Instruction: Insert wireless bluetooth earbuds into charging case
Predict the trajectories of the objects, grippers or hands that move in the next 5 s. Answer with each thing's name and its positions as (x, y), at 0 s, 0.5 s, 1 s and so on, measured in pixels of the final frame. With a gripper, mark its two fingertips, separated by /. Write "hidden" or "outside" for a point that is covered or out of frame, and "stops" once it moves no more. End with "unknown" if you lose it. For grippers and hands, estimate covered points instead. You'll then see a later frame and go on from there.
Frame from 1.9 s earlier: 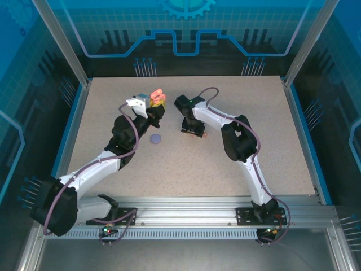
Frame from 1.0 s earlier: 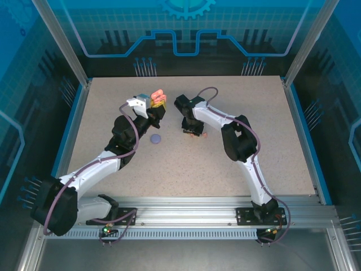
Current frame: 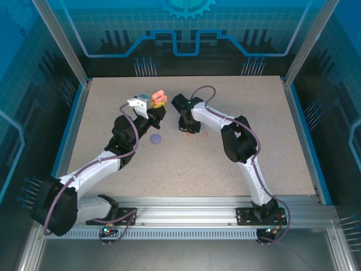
coral charging case: (160, 97) (160, 93) (161, 92) (163, 93) (165, 89) (166, 81) (168, 76) stops
robot's left gripper: (159, 98)/(163, 99) (159, 94)/(163, 95) (160, 93)/(164, 94) (162, 93)/(166, 95) (164, 90)/(168, 92) (165, 78)/(169, 81) (167, 77)/(171, 80) stops
robot's right gripper: (189, 130)/(191, 131) (188, 123)/(190, 124) (189, 105)/(191, 106) (191, 84)/(194, 85) (184, 75)/(186, 76) (171, 74)/(173, 73) (169, 71)/(171, 71) (169, 72)/(171, 72) (168, 74)/(170, 74) (167, 75)/(169, 75) (168, 78)/(169, 78)

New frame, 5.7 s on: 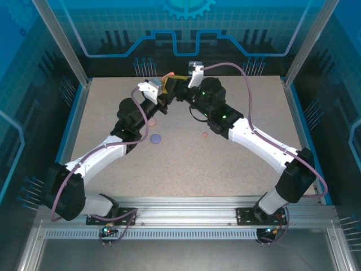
coral earbud: hidden (168, 82) (164, 81) (164, 85) (163, 89) stops
robot's right gripper: (168, 76)/(175, 77) (189, 66)/(201, 70) (208, 91)/(221, 97) (205, 115)/(219, 120) (199, 130)/(210, 130) (201, 133)/(210, 133) (202, 134)/(210, 133) (203, 134)/(210, 133) (202, 134)/(209, 134) (203, 134)/(207, 134) (205, 133)/(208, 133)

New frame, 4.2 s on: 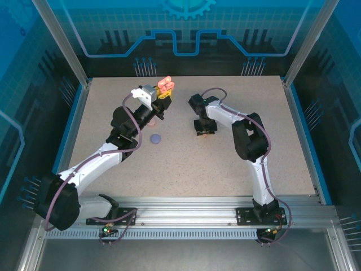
coral charging case: (166, 84) (166, 84) (167, 85) (172, 83) (176, 82) (180, 82) stops
coral earbud: (164, 88) (164, 88) (165, 89) (170, 87) (174, 86) (177, 86) stops
coral earbud: (205, 135) (205, 135) hidden hidden hidden (187, 82) stops
robot's left gripper: (165, 85)/(169, 87) (165, 85)/(169, 87) (166, 85)/(170, 88) (171, 83)/(175, 86) (179, 81)/(183, 84) (180, 81)/(184, 84) stops
robot's right gripper: (203, 134)/(209, 134) (204, 134)/(207, 134) (205, 121)/(208, 121) (207, 72)/(211, 72) (196, 64)/(200, 63) (190, 69)/(193, 67) (188, 71)/(191, 70) (187, 74)/(190, 73) (188, 76)/(190, 75) (188, 79)/(191, 78) (186, 80)/(189, 79)

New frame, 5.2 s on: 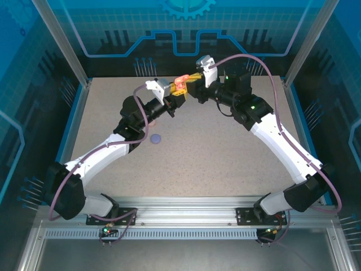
coral charging case: (182, 82) (183, 82) (184, 82) (184, 82) (184, 82) (185, 81) (186, 84) (190, 89) (195, 93) (199, 98) (199, 97)
coral earbud: (179, 86) (179, 86) (180, 86) (181, 86) (181, 86) (182, 85) (183, 87) (187, 93) (192, 96) hidden hidden
coral earbud: (185, 85) hidden hidden hidden hidden (189, 83) (191, 85) (195, 91) (199, 95) hidden hidden
robot's left gripper: (182, 83)/(186, 86) (182, 83)/(186, 86) (183, 83)/(187, 87) (184, 84)/(187, 87) (184, 82)/(187, 85) (184, 82)/(187, 85) (185, 83)/(189, 86) (190, 89)/(192, 92) (195, 93)/(198, 96) (199, 94)/(201, 97) (197, 94)/(200, 97)
robot's right gripper: (186, 81)/(189, 78) (185, 81)/(190, 77) (186, 83)/(192, 79) (187, 85)/(193, 81) (188, 87)/(196, 81) (196, 77)/(207, 74) (197, 60)/(208, 61) (197, 68)/(200, 68) (193, 77)/(195, 78) (195, 88)/(197, 88) (223, 82)/(229, 84)

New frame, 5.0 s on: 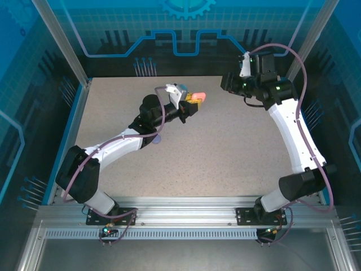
coral charging case: (199, 97) (199, 111) (200, 117) hidden hidden (200, 124) stops
robot's left gripper: (197, 94)/(200, 97) (198, 110)/(202, 111) (199, 116)/(203, 117) (202, 115)/(205, 114) (198, 122)/(201, 121) (194, 124)/(202, 123) (177, 118)/(195, 118) (158, 92)/(180, 94) (136, 115)/(157, 120) (112, 128)/(132, 128) (120, 128)/(139, 129)
robot's right gripper: (223, 81)/(229, 84) (225, 112)/(240, 119) (228, 124)/(243, 130) (228, 124)/(244, 129) (229, 123)/(245, 128) (229, 122)/(245, 127) (231, 118)/(250, 125) (237, 115)/(256, 122) (247, 106)/(269, 112) (248, 117)/(269, 119) (241, 125)/(261, 126)

